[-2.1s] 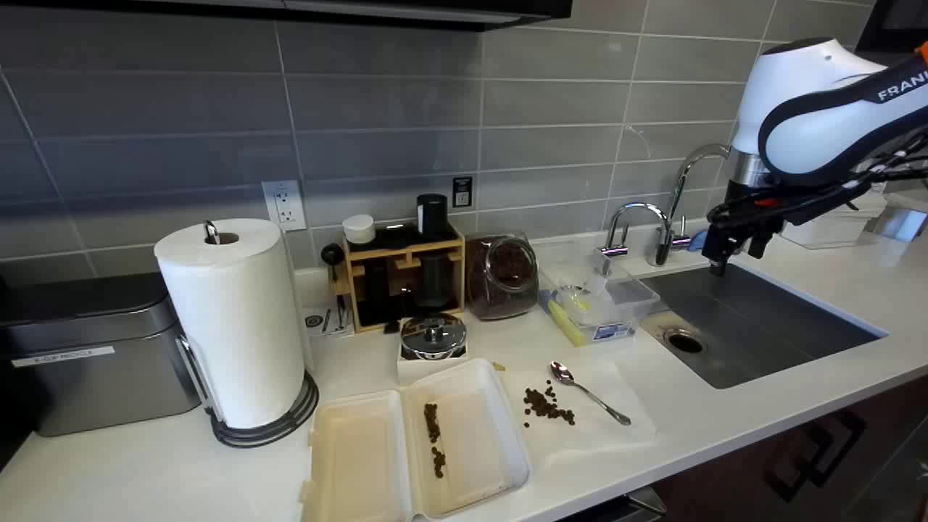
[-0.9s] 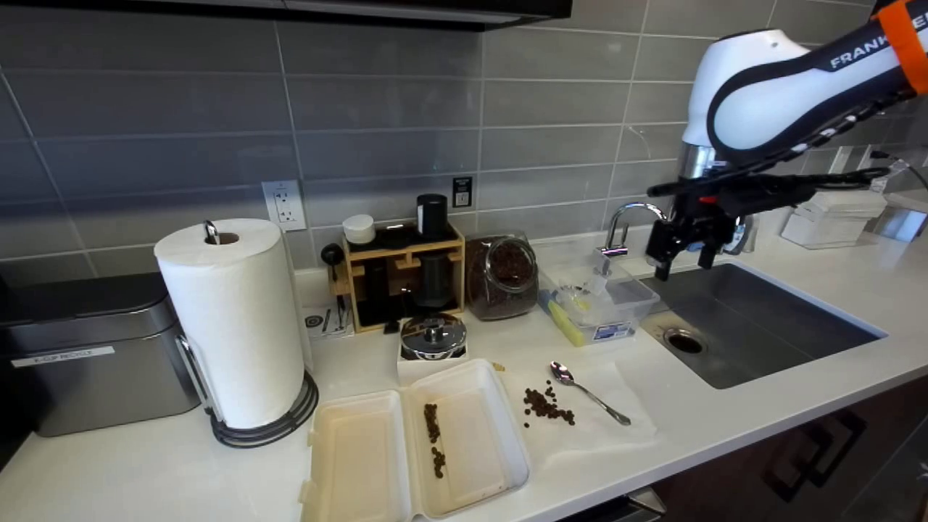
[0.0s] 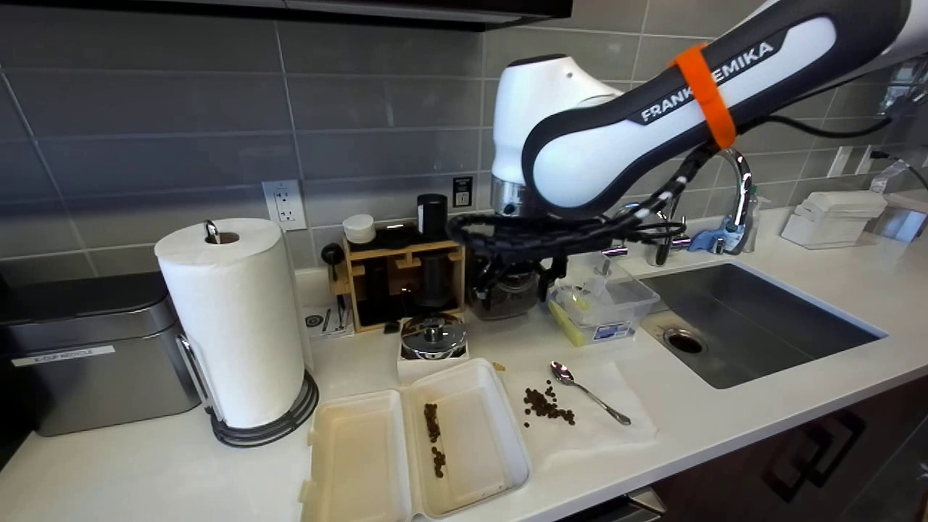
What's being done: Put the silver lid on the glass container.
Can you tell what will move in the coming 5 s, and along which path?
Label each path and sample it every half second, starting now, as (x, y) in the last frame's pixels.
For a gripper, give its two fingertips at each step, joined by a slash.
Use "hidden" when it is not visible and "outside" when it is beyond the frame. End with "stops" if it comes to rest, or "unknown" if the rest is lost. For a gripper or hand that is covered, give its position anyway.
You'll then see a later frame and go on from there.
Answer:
silver lid: (432, 335) (432, 335) (432, 335) (432, 335) (432, 335) (432, 335) (432, 335) (432, 335) (430, 333) (425, 329) (431, 283)
gripper: (540, 297)/(490, 306) (508, 307)/(457, 316) (495, 312)/(443, 317) (480, 318)/(431, 322) (470, 318)/(424, 322) (463, 319)/(418, 322) (451, 323)/(415, 326) (446, 322)/(418, 324) (446, 323)/(421, 325) (437, 318)/(416, 320) (441, 264)/(420, 266)

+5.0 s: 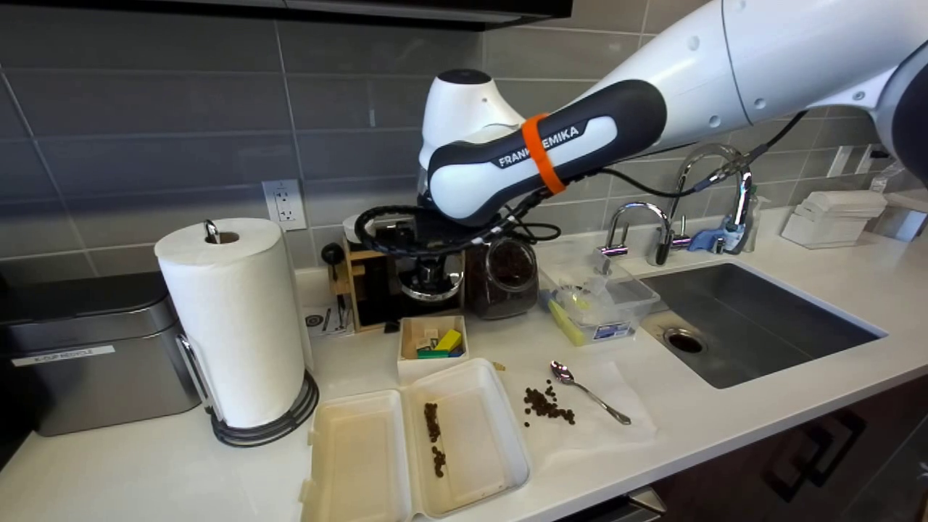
silver lid: (431, 283) (454, 260) (497, 254) (502, 255) (503, 254) (510, 257) stops
gripper: (441, 264)/(420, 266) (465, 246)/(445, 246) (515, 241)/(495, 240) (516, 243)/(496, 242) (518, 245)/(498, 243) (527, 248)/(509, 246) (526, 255)/(508, 254) stops

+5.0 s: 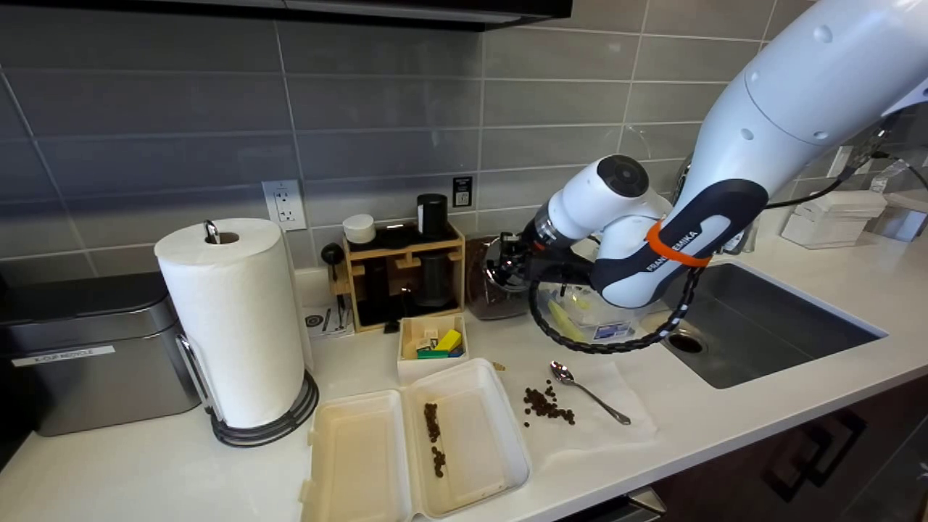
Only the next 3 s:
gripper: (522, 260)/(504, 258) (522, 260)/(504, 259) (521, 261)/(504, 259) (523, 261)/(502, 259) (531, 259)/(496, 256) (532, 251)/(497, 247) (545, 240)/(507, 239)

